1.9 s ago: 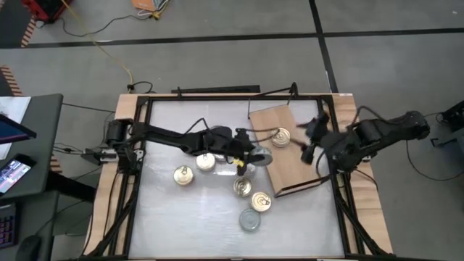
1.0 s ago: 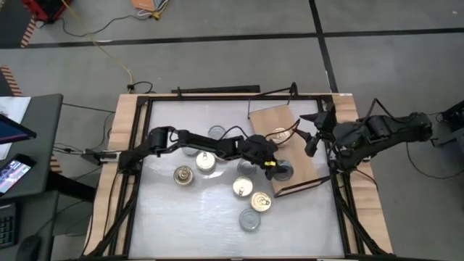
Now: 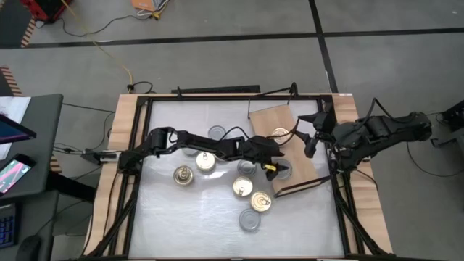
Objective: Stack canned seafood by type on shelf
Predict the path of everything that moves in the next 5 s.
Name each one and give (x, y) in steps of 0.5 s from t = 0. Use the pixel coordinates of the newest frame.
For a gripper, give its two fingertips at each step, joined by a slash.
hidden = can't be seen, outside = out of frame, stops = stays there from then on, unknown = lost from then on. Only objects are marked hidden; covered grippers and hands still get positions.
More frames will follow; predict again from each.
robot's left gripper: (285, 156)/(289, 168) (286, 154)/(287, 169) (243, 160)/(243, 174) (210, 172)/(210, 185) (204, 180)/(204, 194) (208, 174)/(210, 188) (197, 167)/(200, 181) (194, 165)/(198, 178) stops
robot's right gripper: (290, 132)/(297, 118) (289, 137)/(295, 124) (279, 155)/(283, 140) (244, 161)/(247, 147) (225, 163)/(225, 149) (219, 164)/(216, 150) (210, 177)/(206, 164) (210, 168)/(208, 163) (212, 168)/(211, 168) (212, 171)/(212, 170) (211, 176)/(211, 176)

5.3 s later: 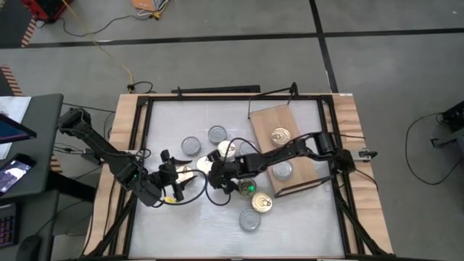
gold pull-tab can: (206, 165) (206, 165) (206, 165) (208, 169) (208, 176) (208, 178) (210, 178) (217, 181) (220, 180) (217, 179) (215, 178)
robot's left gripper: (193, 162)/(197, 175) (193, 162)/(198, 175) (193, 162)/(198, 175) (193, 162)/(197, 175) (193, 162)/(197, 175) (193, 162)/(197, 175) (193, 162)/(197, 175) (193, 162)/(197, 175) (195, 165)/(199, 178) (201, 168)/(204, 180) (196, 166)/(198, 178)
robot's right gripper: (210, 175)/(209, 173) (209, 171)/(207, 165) (213, 177)/(211, 172) (214, 184)/(212, 179) (215, 191)/(212, 187) (216, 185)/(216, 185) (218, 187)/(218, 187) (223, 186)/(223, 186) (229, 176)/(227, 168) (215, 186)/(218, 168) (210, 180)/(218, 165)

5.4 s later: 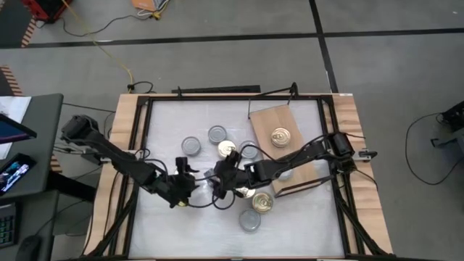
gold pull-tab can: (213, 178) (211, 177) (208, 176) (208, 177) (213, 176) (225, 172) (239, 162) (262, 146) (279, 134) stops
robot's right gripper: (209, 179)/(216, 164) (205, 183)/(214, 168) (209, 186)/(217, 172) (211, 187)/(214, 174) (216, 183)/(217, 174) (225, 176)/(226, 167) (237, 167)/(238, 157) (269, 142)/(271, 133) (283, 137)/(285, 129) (280, 137)/(282, 127) (281, 141)/(282, 130)

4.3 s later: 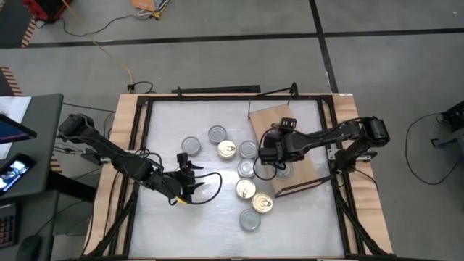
robot's right gripper: (280, 135)/(282, 126) (280, 139)/(283, 129) (280, 143)/(282, 132) (283, 144)/(284, 132) (284, 145)/(285, 134) (282, 145)/(284, 135) (281, 150)/(284, 136) (283, 150)/(285, 135) (282, 147)/(284, 131) (280, 147)/(283, 131) (279, 143)/(286, 127)

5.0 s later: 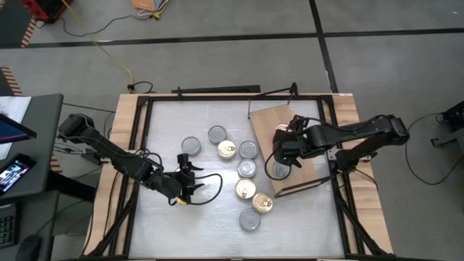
gold pull-tab can: (183, 175) (183, 175) (183, 175) (183, 175) (183, 175) (183, 175) (185, 178) (190, 188) (194, 196) (195, 199) hidden
robot's left gripper: (204, 170)/(205, 183) (204, 170)/(205, 183) (201, 178)/(202, 191) (188, 189)/(189, 201) (186, 187)/(188, 197) (184, 181)/(184, 190) (185, 187)/(185, 187) (187, 192)/(187, 192) (190, 212)/(190, 216) (204, 204)/(200, 220) (207, 200)/(197, 213)
robot's right gripper: (279, 143)/(286, 127) (259, 150)/(266, 134) (239, 171)/(242, 153) (233, 163)/(235, 147) (230, 160)/(231, 144) (230, 158)/(231, 142) (230, 158)/(232, 142) (231, 158)/(232, 143) (233, 160)/(235, 144) (245, 159)/(247, 144) (254, 159)/(256, 144)

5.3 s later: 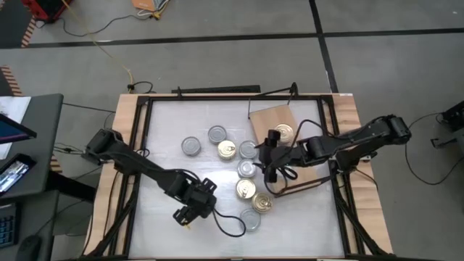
gold pull-tab can: hidden hidden hidden hidden (238, 161) (257, 133) (276, 130) (284, 130) stops
robot's left gripper: (208, 202)/(197, 214) (201, 195)/(189, 205) (198, 187)/(190, 191) (208, 183)/(203, 190) (238, 164)/(235, 172) (258, 125)/(258, 133) (277, 128)/(278, 132) (285, 127)/(288, 132) stops
robot's right gripper: (252, 164)/(254, 148) (254, 169)/(255, 153) (255, 168)/(256, 153) (261, 166)/(263, 150) (272, 155)/(276, 140) (283, 145)/(286, 131) (288, 133)/(294, 119) (299, 125)/(305, 110) (300, 121)/(307, 106) (296, 123)/(303, 109) (295, 123)/(302, 109)

